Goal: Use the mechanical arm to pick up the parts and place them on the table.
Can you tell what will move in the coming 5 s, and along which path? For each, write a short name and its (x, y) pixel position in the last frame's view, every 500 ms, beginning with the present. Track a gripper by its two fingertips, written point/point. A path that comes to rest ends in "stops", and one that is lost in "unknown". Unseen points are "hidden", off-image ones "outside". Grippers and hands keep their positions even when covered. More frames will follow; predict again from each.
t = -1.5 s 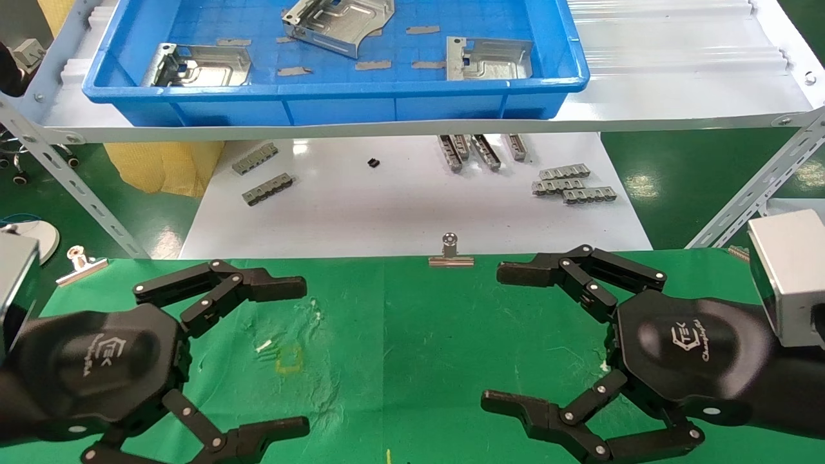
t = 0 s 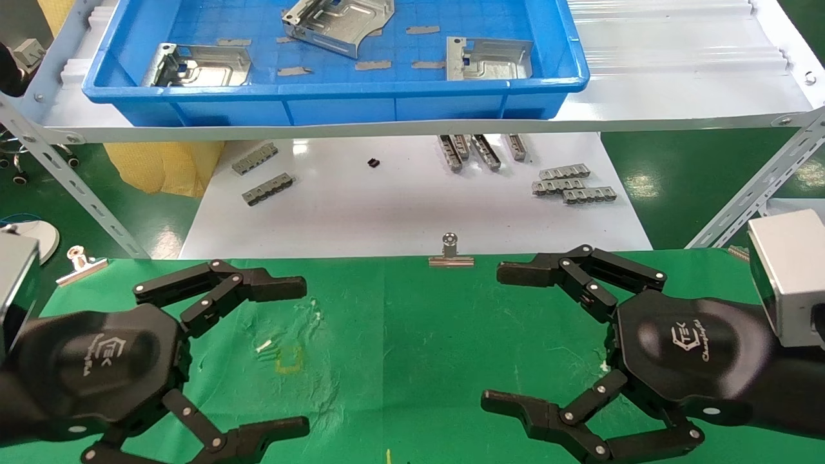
robot's left gripper: (305, 409)/(302, 294) (305, 409)/(302, 294) (305, 409)/(302, 294) (305, 409)/(302, 294) (305, 409)/(302, 293) (321, 254)/(305, 161) outside outside outside (325, 6)/outside outside
robot's right gripper: (491, 402)/(496, 273) (490, 400)/(495, 274) (480, 383)/(485, 284) (470, 352)/(473, 306) (468, 334)/(469, 323) (468, 331)/(469, 325) (468, 331)/(469, 325) (468, 334)/(469, 323) (470, 352)/(473, 306) (480, 383)/(486, 284) (489, 400)/(495, 274)

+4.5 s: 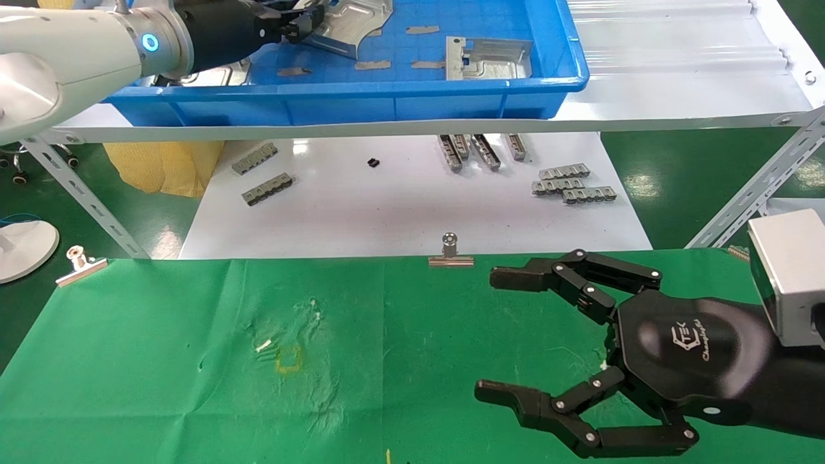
metal bracket with curved cutout: (339, 21) (349, 8) (339, 74) (314, 198) (289, 321) (288, 347) (287, 359) stops
robot's left gripper: (325, 6)/outside outside outside (333, 24)/(329, 13) (296, 267)/(296, 257) (289, 323)/(290, 314) (295, 324)/(296, 311) (298, 314)/(292, 284) (301, 318)/(291, 267) (306, 313)/(292, 252) (307, 320)/(293, 248)
robot's right gripper: (480, 383)/(486, 284) (489, 400)/(495, 274) stops

